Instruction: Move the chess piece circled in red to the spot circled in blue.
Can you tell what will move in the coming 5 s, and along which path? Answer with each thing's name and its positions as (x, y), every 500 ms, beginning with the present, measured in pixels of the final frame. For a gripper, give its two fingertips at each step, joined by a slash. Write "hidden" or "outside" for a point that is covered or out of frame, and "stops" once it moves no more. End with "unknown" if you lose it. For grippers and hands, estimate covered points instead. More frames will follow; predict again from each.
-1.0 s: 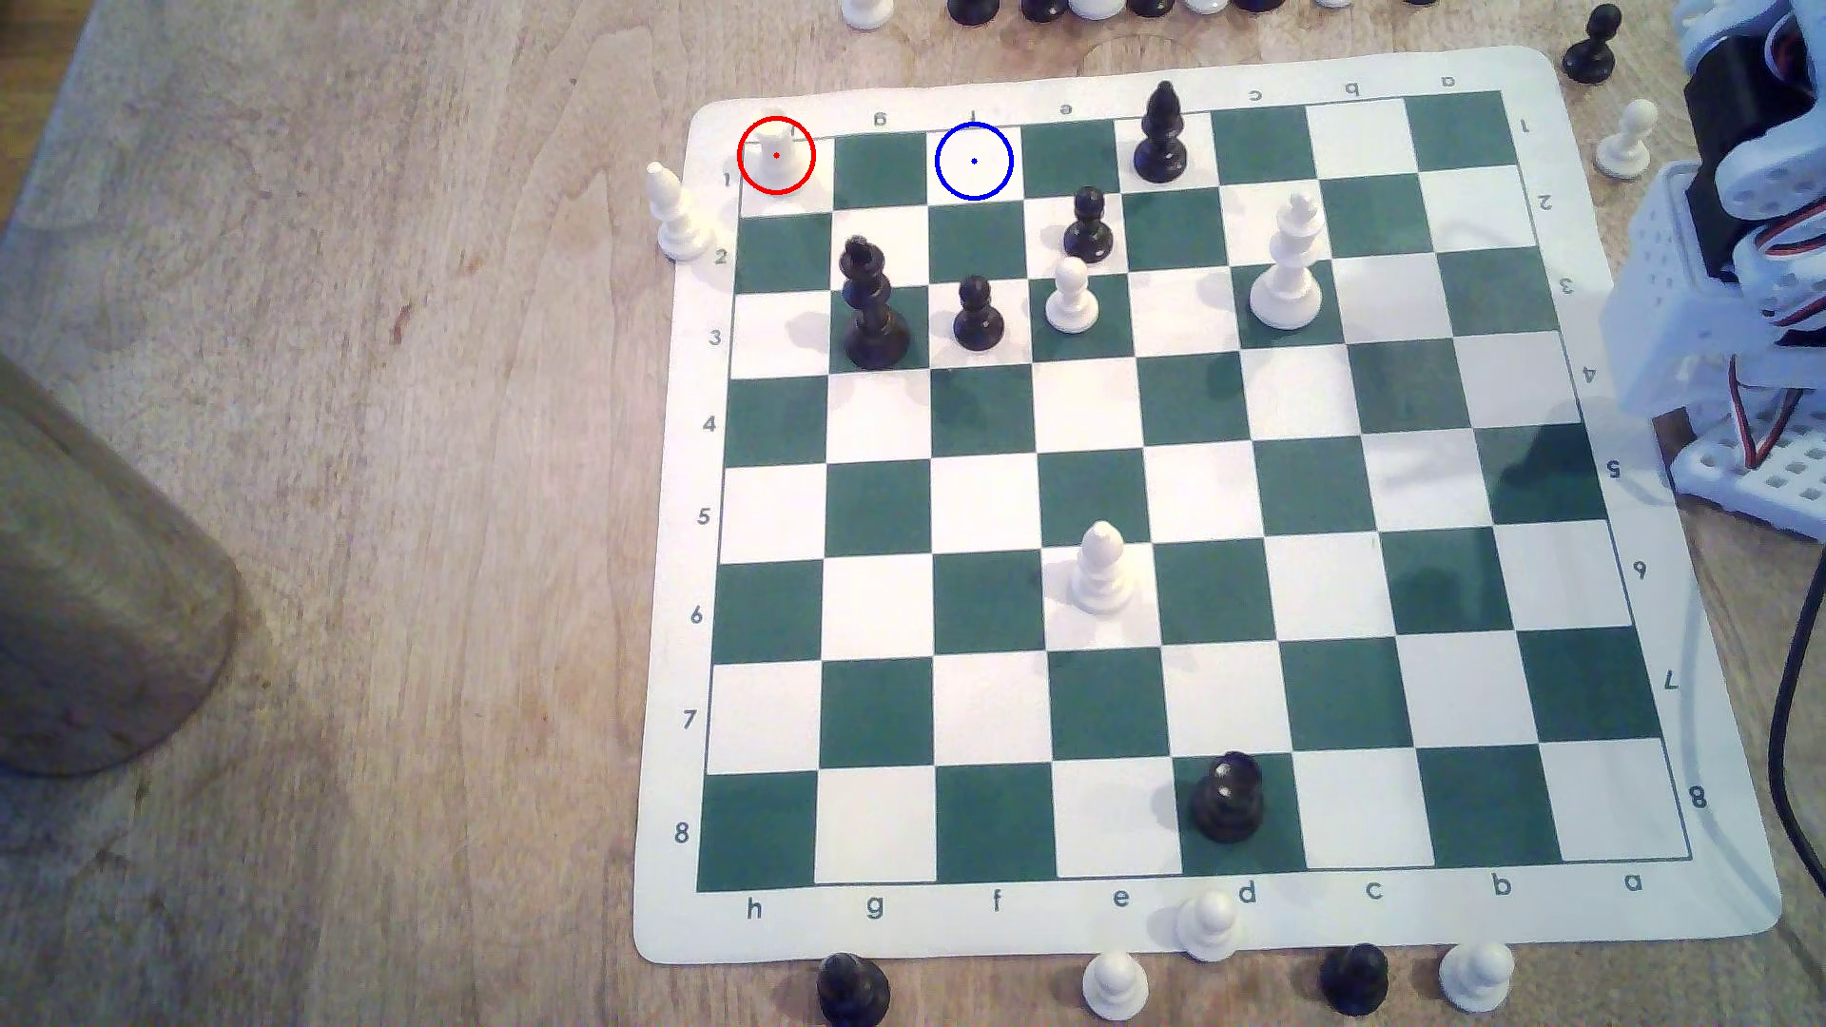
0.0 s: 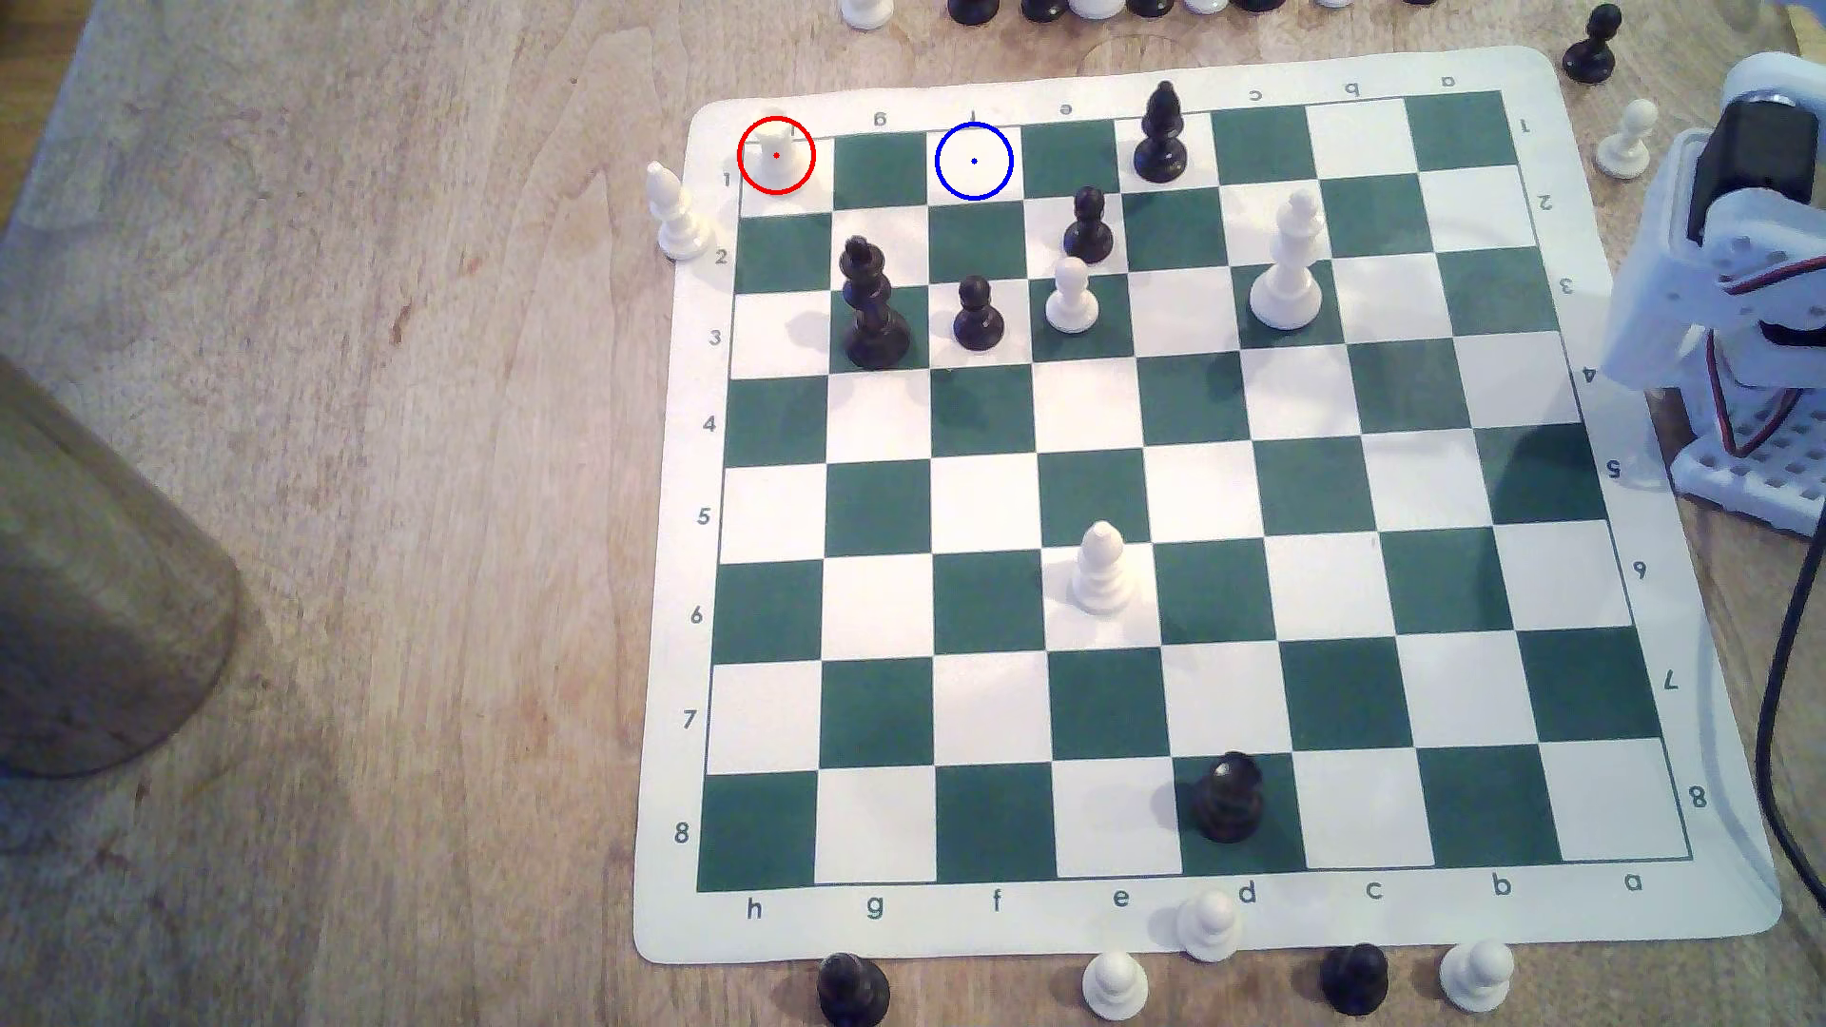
gripper: outside (1114, 22)/(1114, 22) (917, 49)/(924, 32) (842, 91)/(853, 71) (779, 158)/(800, 124) (759, 118)/(786, 80) (760, 142)/(787, 105) (749, 131)/(770, 105) (750, 150)/(769, 123) (758, 168)/(767, 156) (760, 171)/(768, 159)

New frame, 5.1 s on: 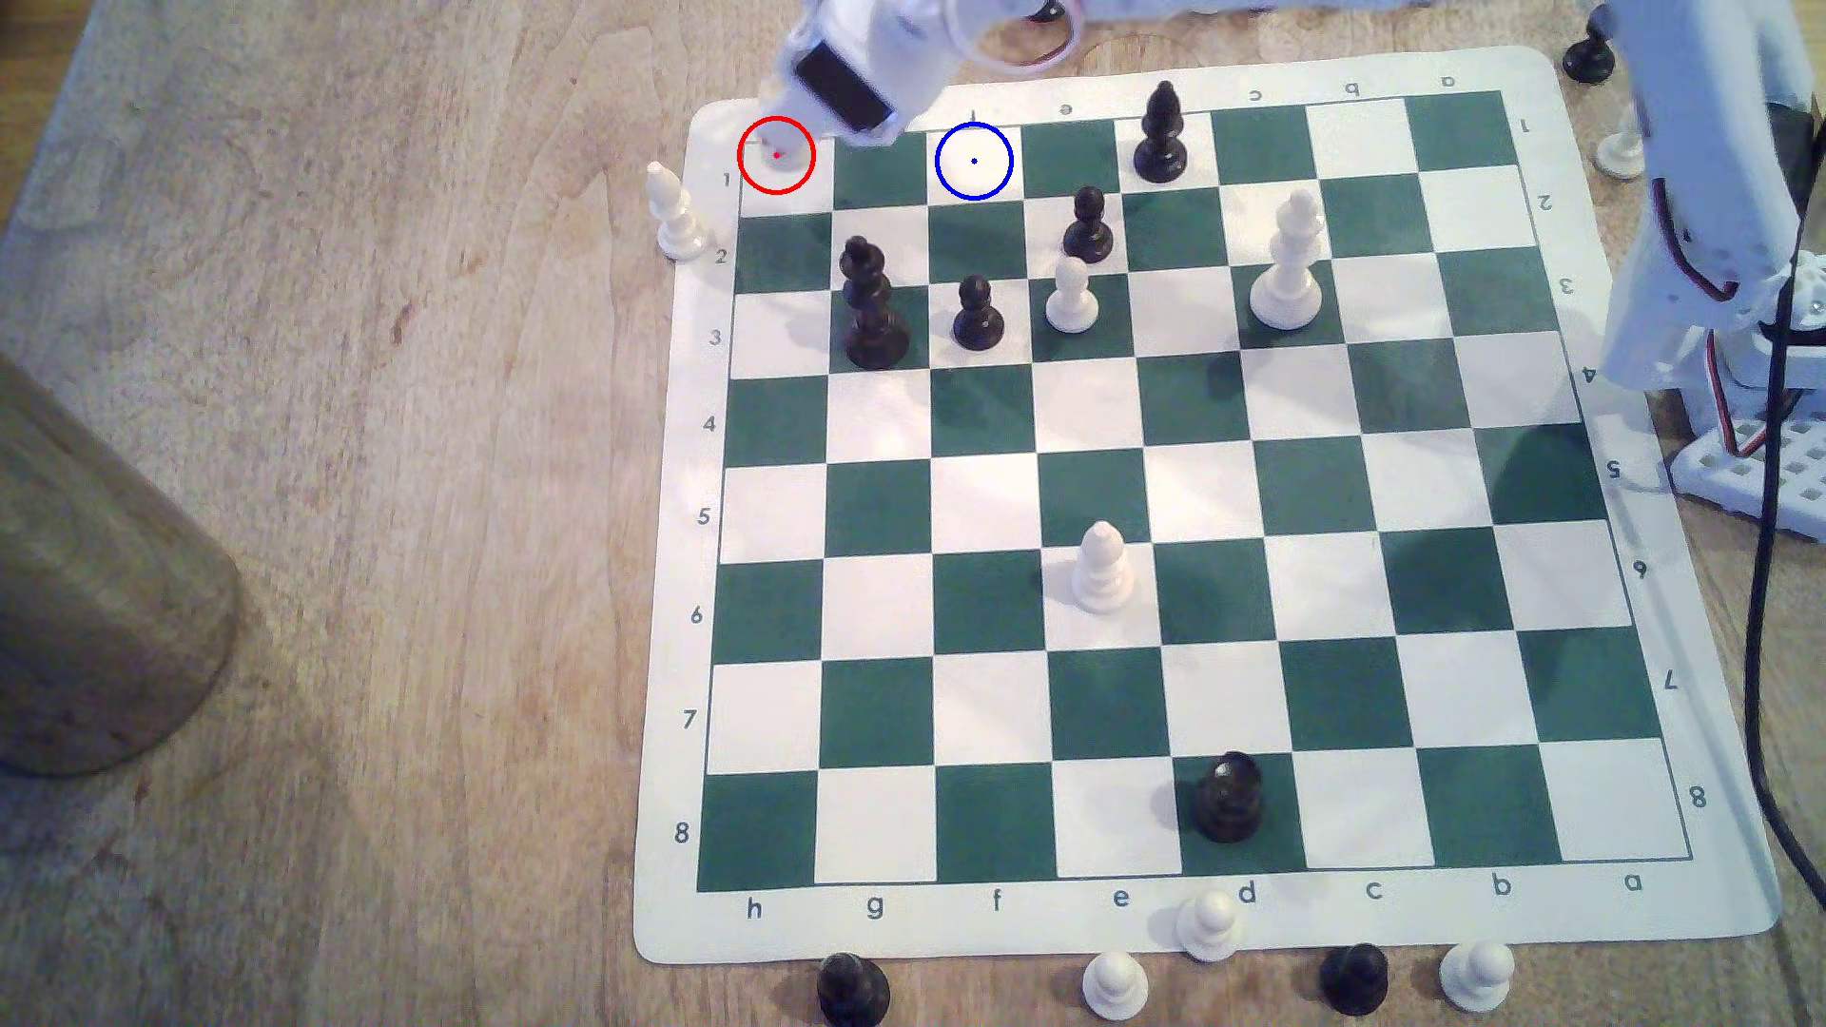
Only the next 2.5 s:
white rook: (785, 131) (959, 120) (976, 148) stops
gripper: (760, 146)/(768, 133) (921, 122)/(928, 109) (949, 129)/(957, 117) (954, 151)/(962, 138) (945, 163)/(953, 150) (954, 157)/(972, 127)

